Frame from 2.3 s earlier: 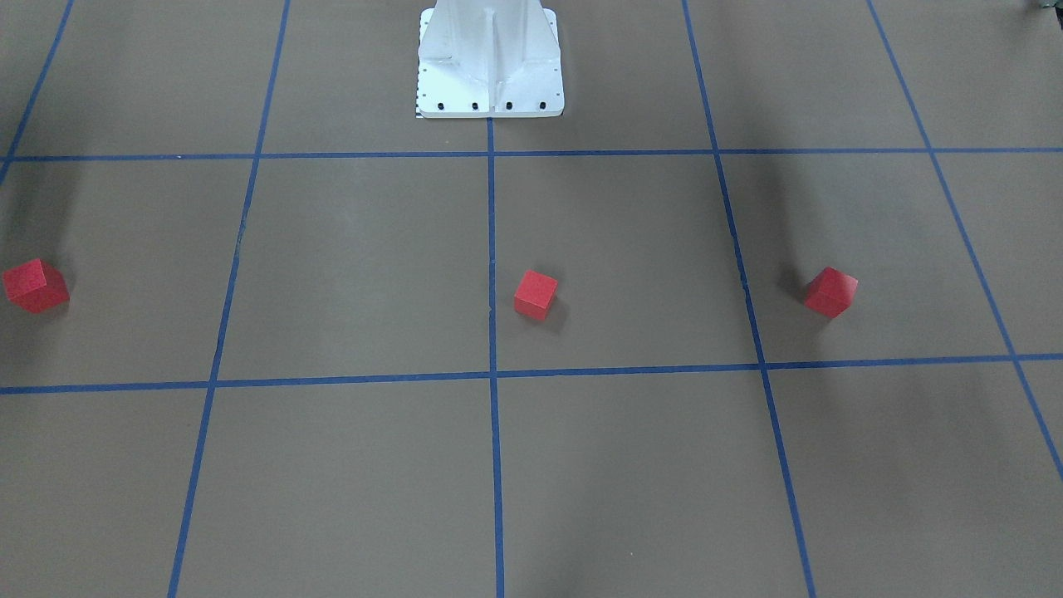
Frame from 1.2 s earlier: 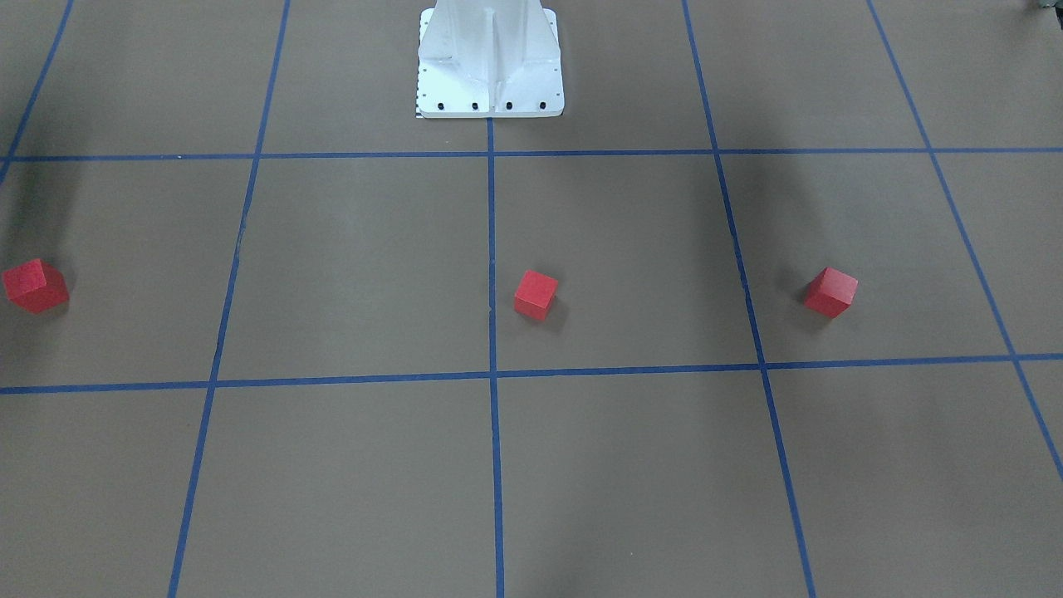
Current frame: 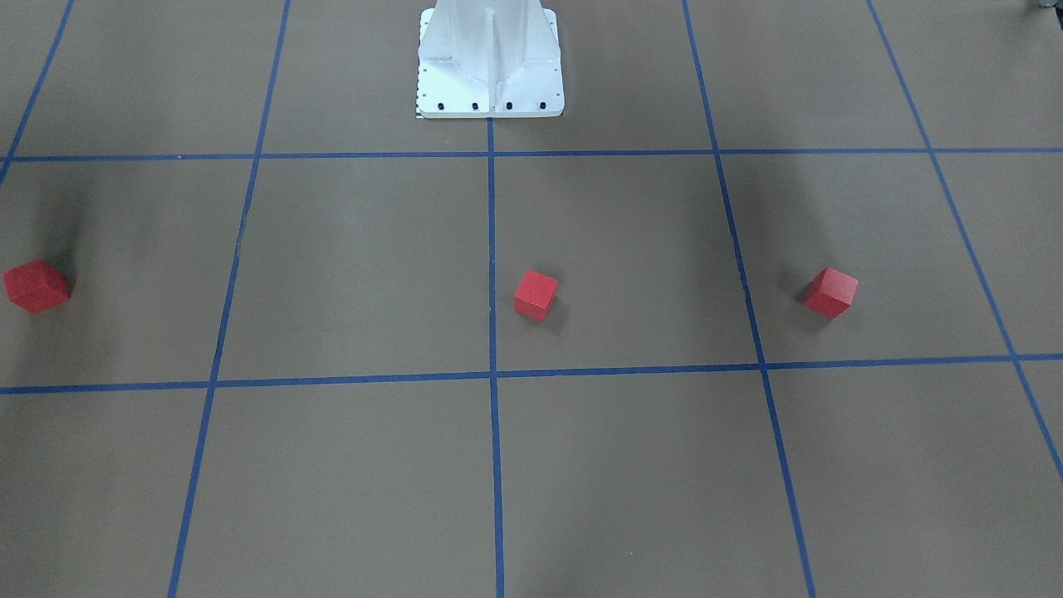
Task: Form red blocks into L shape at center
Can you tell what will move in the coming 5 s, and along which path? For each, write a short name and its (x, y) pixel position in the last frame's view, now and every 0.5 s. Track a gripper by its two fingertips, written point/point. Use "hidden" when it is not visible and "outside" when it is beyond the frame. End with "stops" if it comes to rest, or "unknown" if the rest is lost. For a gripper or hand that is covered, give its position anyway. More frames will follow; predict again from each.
red cube: (535, 296) (535, 296) (535, 296) (535, 296) (535, 296) (535, 296) (535, 296) (535, 296) (530, 290) (522, 279) (512, 255)
robot's right gripper: outside (189, 311)/(120, 335) (382, 293)/(314, 300) (523, 285)/(459, 272) (567, 294)/(512, 272) (561, 300)/(508, 276) (561, 297)/(509, 275) (561, 299)/(517, 282) (555, 297)/(523, 288) (541, 278)/(507, 274) (513, 241)/(479, 239)

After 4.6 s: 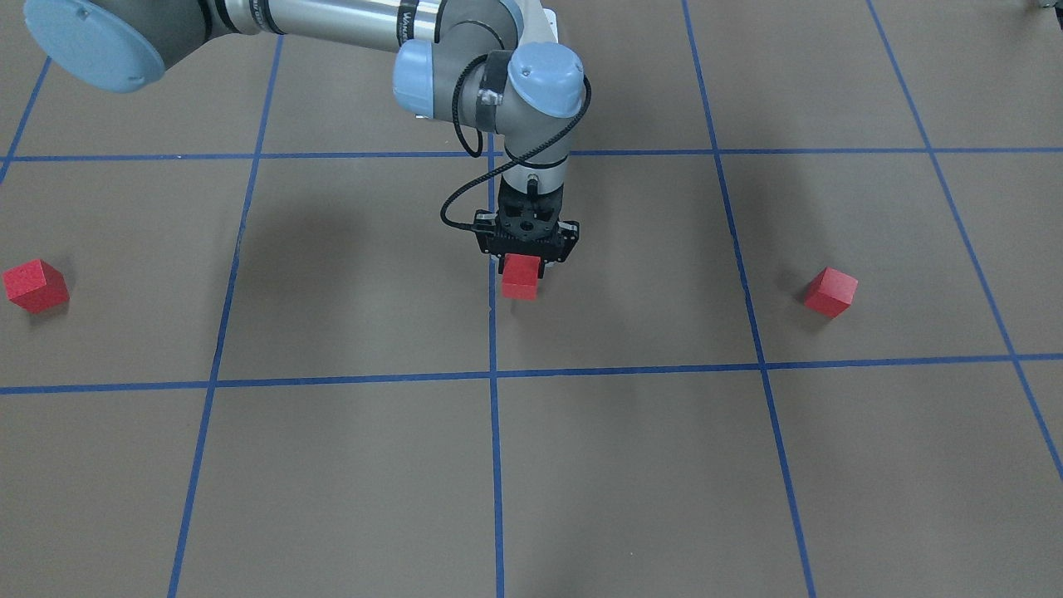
red cube: (522, 277) (510, 252) (500, 230) (502, 238) stops
robot's left gripper: outside outside outside outside outside outside outside outside/(1055, 256) (1054, 290)/(984, 268) (1038, 296)/(968, 273) (1036, 298)/(966, 274)
robot's right gripper: (536, 274)/(502, 270) (512, 237)/(479, 235) (513, 230)/(480, 228) (514, 235)/(482, 234) (522, 244)/(489, 245) (535, 241)/(480, 242) (519, 247)/(458, 249) (386, 281)/(313, 290) (176, 313)/(91, 330) (48, 300)/outside (32, 307)/outside

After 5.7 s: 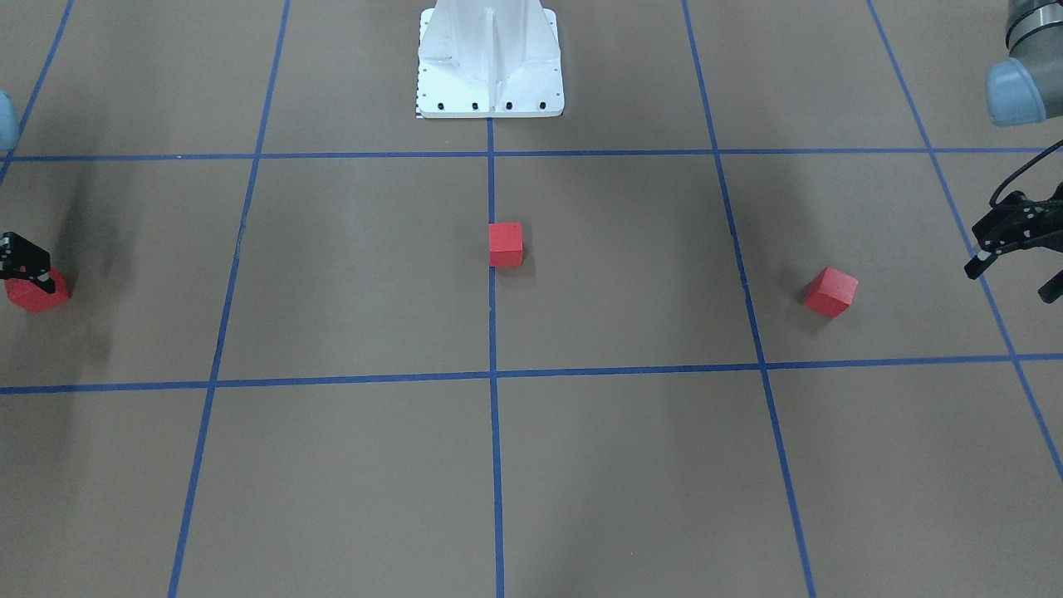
red cube: (37, 286) (37, 286) (37, 286) (37, 286) (59, 293) (162, 309) (274, 316) (411, 285) (449, 274) (487, 264) (496, 267)
robot's right gripper: (52, 291)/outside (60, 289)/outside (59, 283)/outside (61, 283)/(5, 300) (71, 293)/(33, 306) (149, 326)/(108, 341) (302, 317)/(262, 327) (438, 286)/(401, 287) (500, 268)/(465, 266) (510, 270)/(475, 269) (516, 279)/(482, 278)

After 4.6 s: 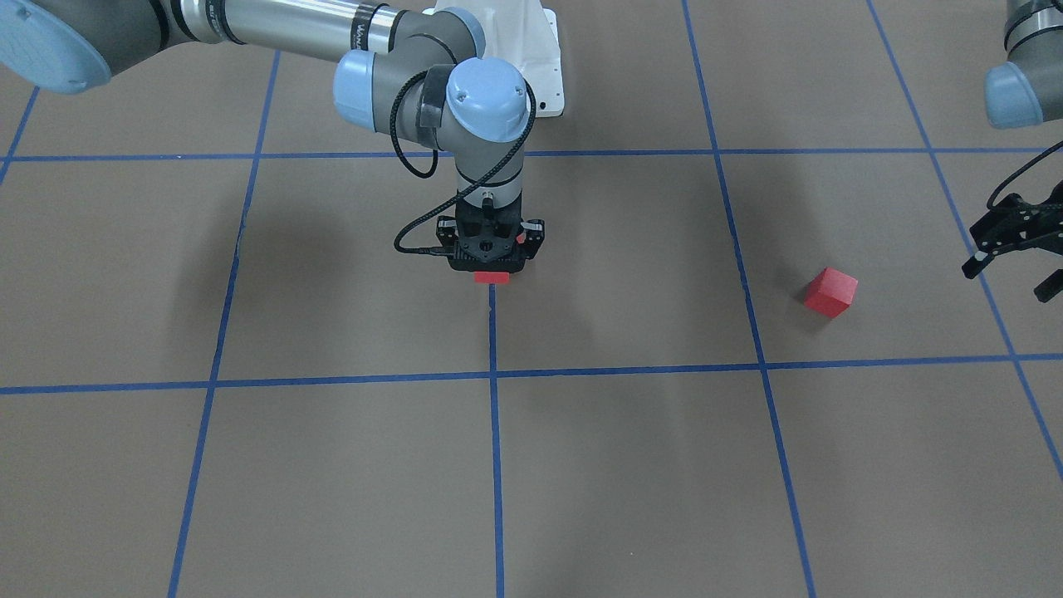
robot's left gripper: (1033, 297)/(964, 274) (1034, 295)/(965, 272) (1034, 295)/(965, 272) (1034, 295)/(965, 272) (1034, 295)/(965, 272) (1034, 295)/(965, 272) (1034, 295)/(966, 272) (1034, 295)/(966, 273) (1029, 295)/(960, 272) (962, 293)/(899, 269) (900, 298)/(840, 278)
robot's right gripper: (510, 271)/(476, 270) (516, 279)/(482, 279) (517, 278)/(484, 277) (522, 277)/(489, 276) (522, 277)/(489, 277) (522, 277)/(489, 277) (525, 274)/(488, 274) (534, 272)/(478, 272) (504, 305)/(441, 305) (360, 343)/(286, 351) (195, 352)/(110, 369)

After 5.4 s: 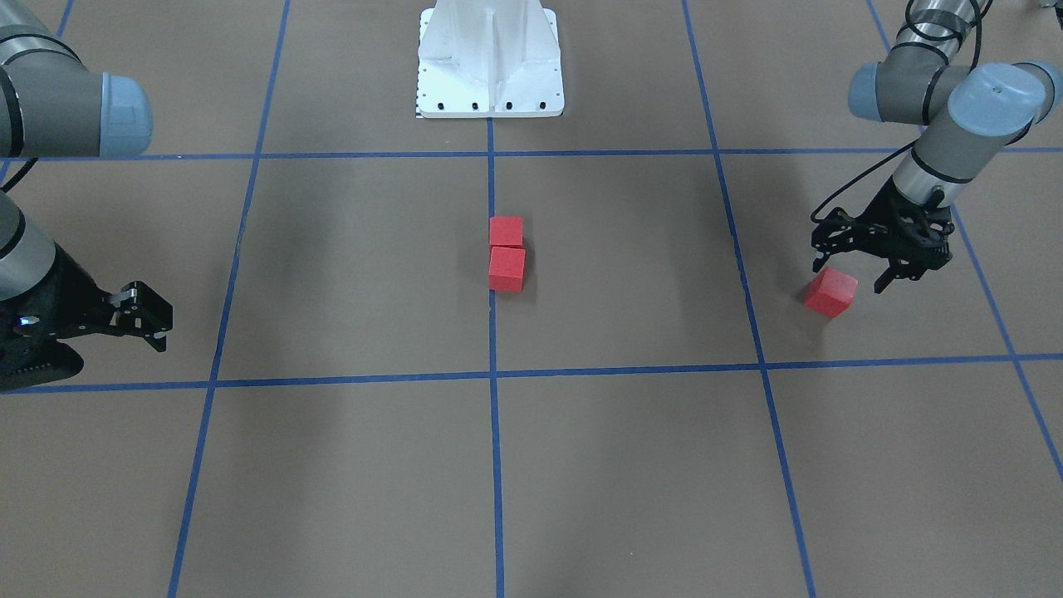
red cube: (830, 292) (830, 292) (813, 295) (794, 297) (776, 299) (764, 299) (753, 299) (689, 281) (597, 254) (562, 253) (549, 262)
robot's left gripper: (872, 290)/(816, 270) (870, 292)/(814, 272) (865, 296)/(814, 277) (846, 294)/(814, 281) (792, 301)/(761, 281) (768, 306)/(736, 283) (763, 301)/(735, 275) (722, 287)/(708, 257) (617, 262)/(610, 228) (546, 264)/(546, 234) (547, 272)/(548, 242)

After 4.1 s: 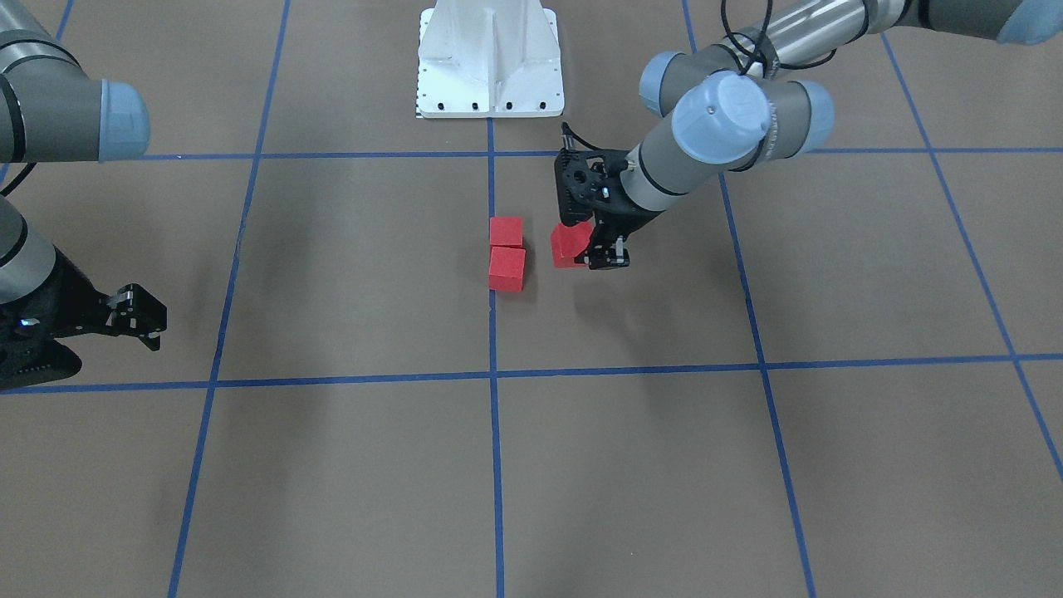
red cube: (571, 246) (558, 255) (547, 264) (559, 269) (547, 260) stops
robot's left gripper: (586, 258)/(582, 225) (544, 267)/(544, 237) (552, 274)/(553, 244) (567, 279)/(566, 248) (551, 270)/(551, 240) stops

